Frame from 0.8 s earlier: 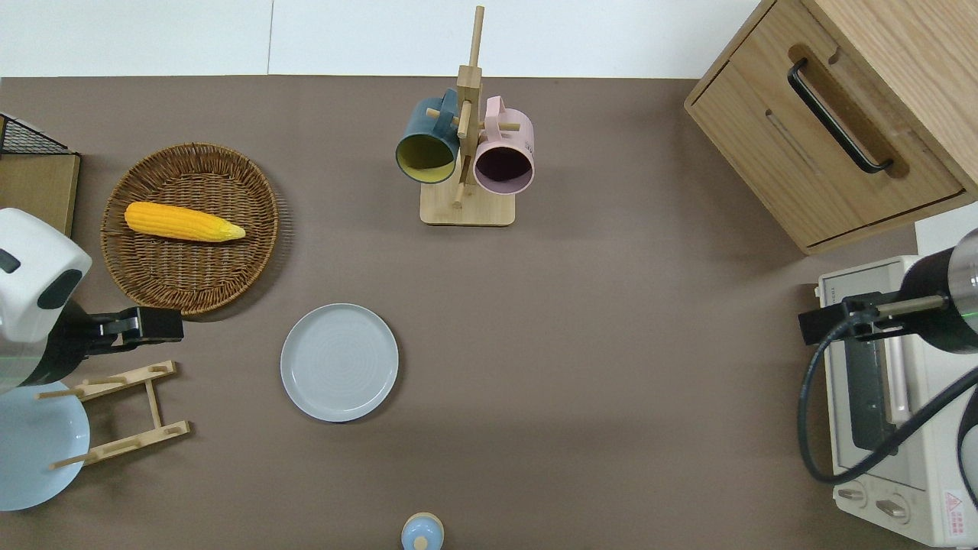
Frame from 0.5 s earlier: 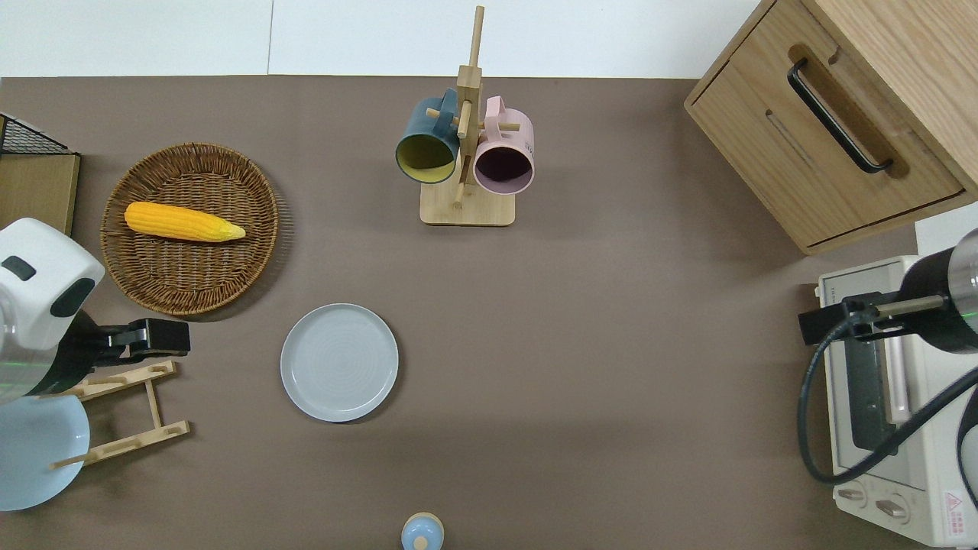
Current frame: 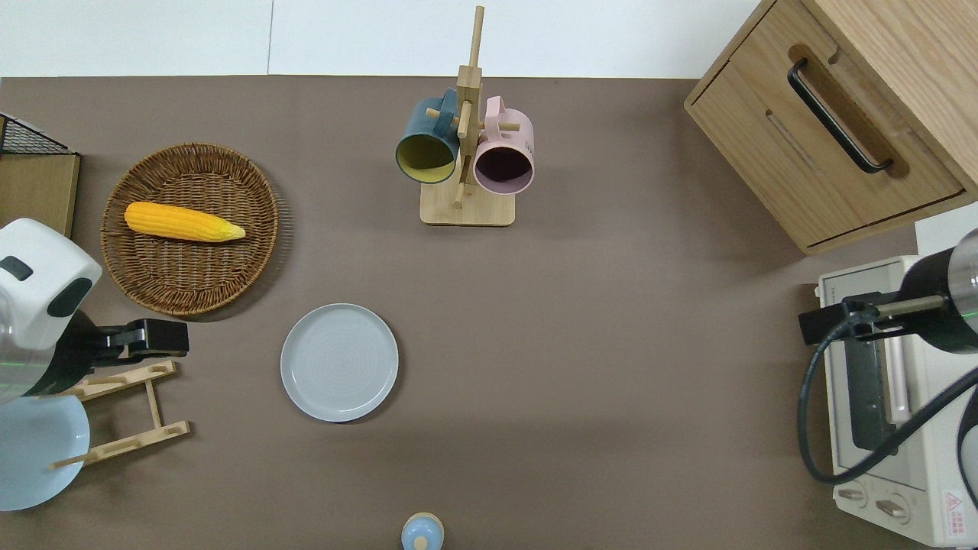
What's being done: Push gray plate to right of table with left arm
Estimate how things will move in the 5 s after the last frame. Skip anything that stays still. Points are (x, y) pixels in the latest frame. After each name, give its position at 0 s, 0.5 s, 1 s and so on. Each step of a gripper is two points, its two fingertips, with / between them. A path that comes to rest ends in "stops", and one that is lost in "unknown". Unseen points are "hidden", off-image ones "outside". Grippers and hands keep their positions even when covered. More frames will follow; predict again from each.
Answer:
gray plate: (339, 362) (339, 362) (339, 362) (339, 362) (345, 361) (366, 361) (430, 361) (494, 362) (549, 367) (584, 368) (584, 368)
robot's left gripper: (182, 349)/(96, 366) (224, 365)/(149, 381) (279, 361)/(221, 377) (305, 370)/(256, 383) (291, 376)/(286, 377) (314, 377)/(312, 377) (387, 384)/(385, 384) (444, 381)/(442, 381) (500, 387)/(498, 387) (535, 388)/(533, 389) (552, 386)/(515, 397)

